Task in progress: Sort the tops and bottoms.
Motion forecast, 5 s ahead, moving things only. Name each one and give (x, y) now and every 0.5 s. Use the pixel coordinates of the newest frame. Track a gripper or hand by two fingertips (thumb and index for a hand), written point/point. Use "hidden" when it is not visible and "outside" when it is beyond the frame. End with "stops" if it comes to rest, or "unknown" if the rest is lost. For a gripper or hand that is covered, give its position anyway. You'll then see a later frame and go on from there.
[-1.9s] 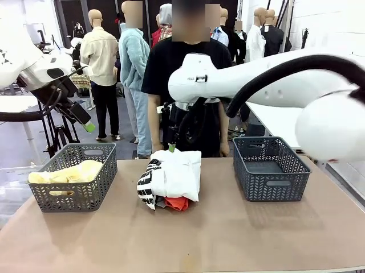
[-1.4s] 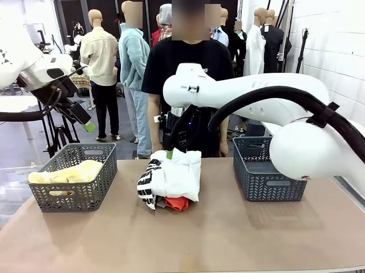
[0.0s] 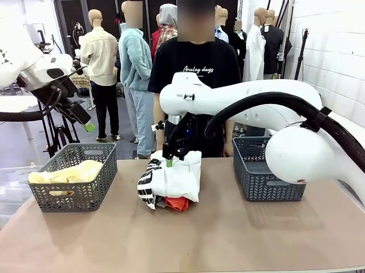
white shirt with black print: (171, 177) (171, 175) (171, 173) (173, 161) (174, 143) (174, 144) (180, 123) (186, 109) (190, 108) stops
robot's right gripper: (181, 162)/(169, 167) (180, 169)/(175, 170) (178, 165)/(177, 166) (177, 134)/(176, 134) (181, 103)/(180, 103) (181, 105)/(180, 105) (189, 80)/(188, 81) (192, 45)/(190, 46) stops

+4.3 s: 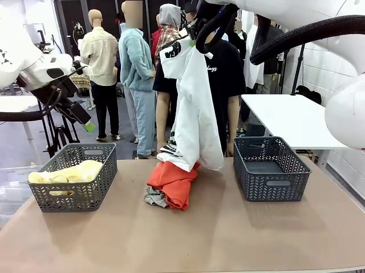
white shirt with black print: (192, 109) (192, 109) (192, 109) (192, 109) (192, 109) (192, 109) (192, 109) (191, 109) (191, 109) (176, 111) (170, 110)
hand on the left: (167, 150)/(162, 157) (167, 150)/(162, 157) (138, 137)/(137, 143) (90, 108)/(94, 111) (87, 110)/(91, 114) (88, 116)/(87, 122) (89, 117)/(85, 126) (87, 116)/(83, 125) (84, 115)/(81, 125) (83, 113)/(79, 124) (82, 111)/(79, 122)
hand on the right: (228, 152)/(231, 157) (228, 152)/(232, 157) (229, 152)/(232, 157) (230, 152)/(234, 157) (235, 148)/(238, 155) (237, 146)/(240, 153) (237, 146)/(239, 152) (234, 147)/(237, 153) (231, 149)/(233, 155) stops
robot's left gripper: (91, 129)/(76, 121) (91, 129)/(76, 121) (91, 129)/(76, 121) (91, 129)/(76, 121) (91, 129)/(76, 121) (91, 129)/(76, 121) (91, 129)/(76, 121) (91, 129)/(76, 121) (91, 129)/(75, 122) (58, 120)/(40, 112) (38, 113)/(17, 104)
robot's right gripper: (194, 45)/(193, 46) (194, 45)/(193, 46) (194, 45)/(193, 46) (194, 45)/(193, 46) (194, 45)/(193, 46) (194, 45)/(193, 46) (194, 45)/(193, 46) (194, 45)/(193, 46) (194, 46)/(192, 46) (163, 45)/(161, 45) (154, 50)/(153, 50)

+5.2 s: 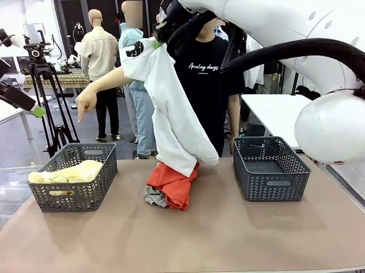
white shirt with black print: (171, 108) (156, 93) (110, 94) (99, 111) (100, 117) (101, 123) (102, 146) (101, 155) (101, 156) (101, 157) (102, 167)
hand on the left: (82, 110)/(79, 122) (84, 112)/(82, 124) (82, 113)/(79, 126) outside outside (82, 114)/(80, 125) (95, 111)/(92, 121) (114, 122)/(118, 130) (155, 143)/(151, 150) (167, 148)/(162, 155) (168, 148)/(163, 156)
robot's right gripper: (157, 47)/(156, 47) (131, 23)/(130, 23) (94, 6)/(93, 7) outside outside (82, 39)/(81, 40) (84, 89)/(84, 89) (80, 111)/(80, 112) (80, 109)/(80, 110) (80, 110)/(80, 110) (84, 132)/(84, 133)

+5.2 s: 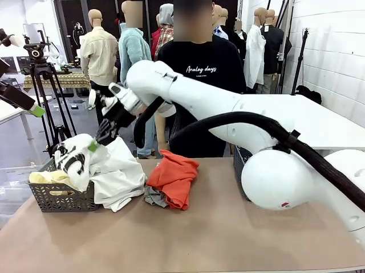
white shirt with black print: (103, 171) (103, 172) (103, 171) (103, 173) (103, 170) (103, 169) (104, 174) (105, 178) (105, 179) (102, 178) (101, 176)
robot's right gripper: (89, 144)/(89, 145) (92, 153)/(92, 154) (82, 142)/(82, 142) (89, 153)/(88, 153) (86, 148)/(85, 149) (86, 139)/(86, 140) (91, 162)/(90, 163) (85, 177)/(84, 178) (85, 182)/(85, 183) (78, 167)/(77, 169) (77, 146)/(72, 159)

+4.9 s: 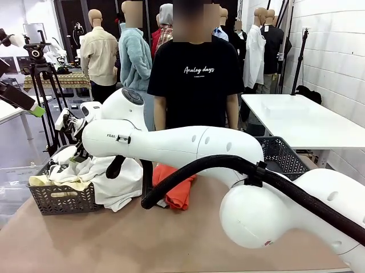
robot's right gripper: (76, 149)/(72, 160) (80, 136)/(71, 154) (81, 128)/(70, 145) (81, 128)/(71, 146) (81, 128)/(71, 146) (81, 128)/(71, 146) (81, 128)/(71, 146) (81, 126)/(70, 143) (97, 85)/(83, 99) (116, 76)/(100, 89) (127, 78)/(111, 90)

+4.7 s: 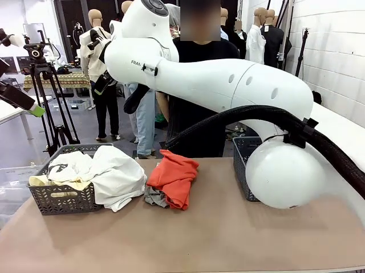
robot's right gripper: (113, 78)/(98, 91) (140, 76)/(123, 84) (175, 70)/(153, 73) (197, 50)/(171, 51) (198, 59)/(173, 62) (205, 85)/(182, 82) (218, 82)/(194, 76) (217, 91)/(195, 86) (254, 121)/(233, 111) (261, 100)/(238, 91) (245, 86)/(223, 83)

